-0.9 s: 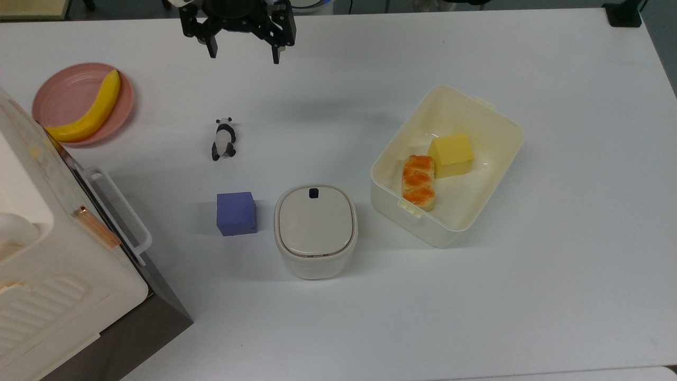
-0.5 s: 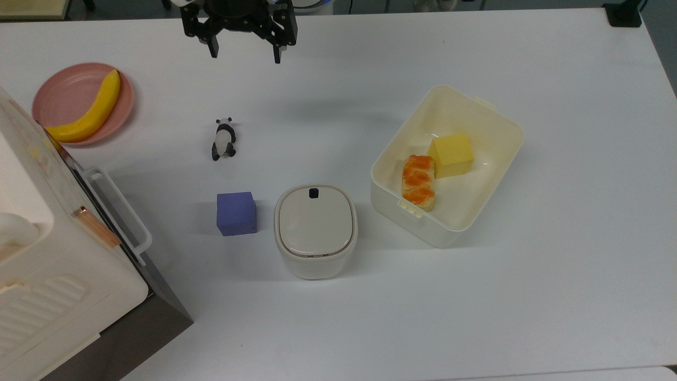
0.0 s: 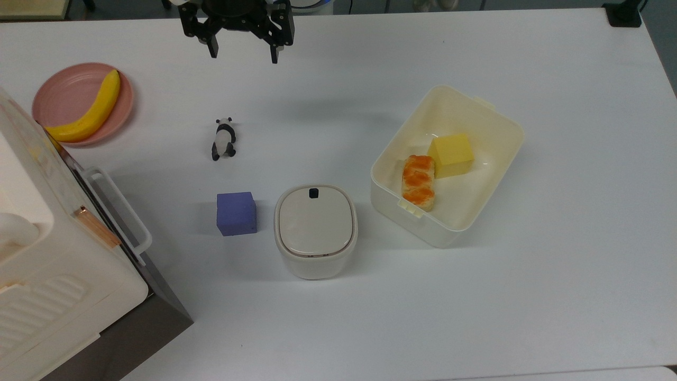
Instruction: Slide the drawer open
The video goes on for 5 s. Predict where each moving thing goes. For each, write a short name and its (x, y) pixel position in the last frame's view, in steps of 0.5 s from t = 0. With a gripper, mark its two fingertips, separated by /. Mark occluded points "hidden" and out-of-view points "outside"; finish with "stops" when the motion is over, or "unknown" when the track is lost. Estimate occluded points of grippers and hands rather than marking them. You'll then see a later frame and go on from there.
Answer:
wooden drawer with white handle: (70, 239) (70, 239) (70, 239) (70, 239) (70, 239) (70, 239) (70, 239) (70, 239) (75, 235) (93, 223) (96, 221)
gripper: (217, 54)/(273, 59) (226, 62)/(261, 63) (160, 120)/(196, 113) (120, 168)/(157, 162) (117, 193)/(153, 190) (113, 200)/(149, 198) (105, 197)/(143, 197) (106, 199)/(144, 198) (116, 200)/(153, 198) (157, 169)/(191, 164) (214, 151)/(244, 141)

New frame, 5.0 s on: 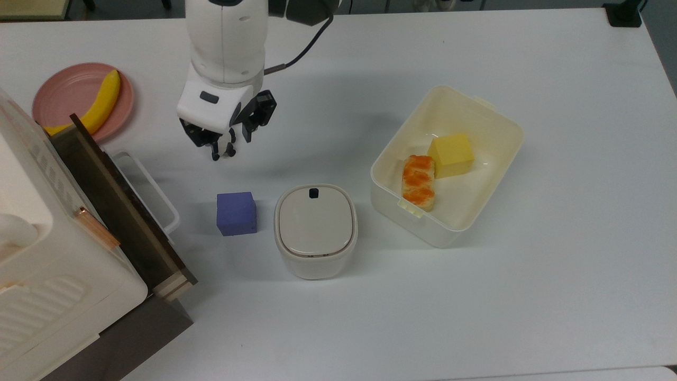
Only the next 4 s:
wooden drawer with white handle: (96, 221) (96, 221) (97, 221) (101, 218) (123, 206) (141, 198) stops
gripper: (215, 149)/(245, 140) (189, 150)/(223, 142) (148, 185)/(182, 180) (150, 196)/(183, 191) (180, 183)/(211, 176) (203, 174)/(234, 166) (196, 157)/(231, 151) (229, 99)/(286, 94) (259, 61)/(315, 71)

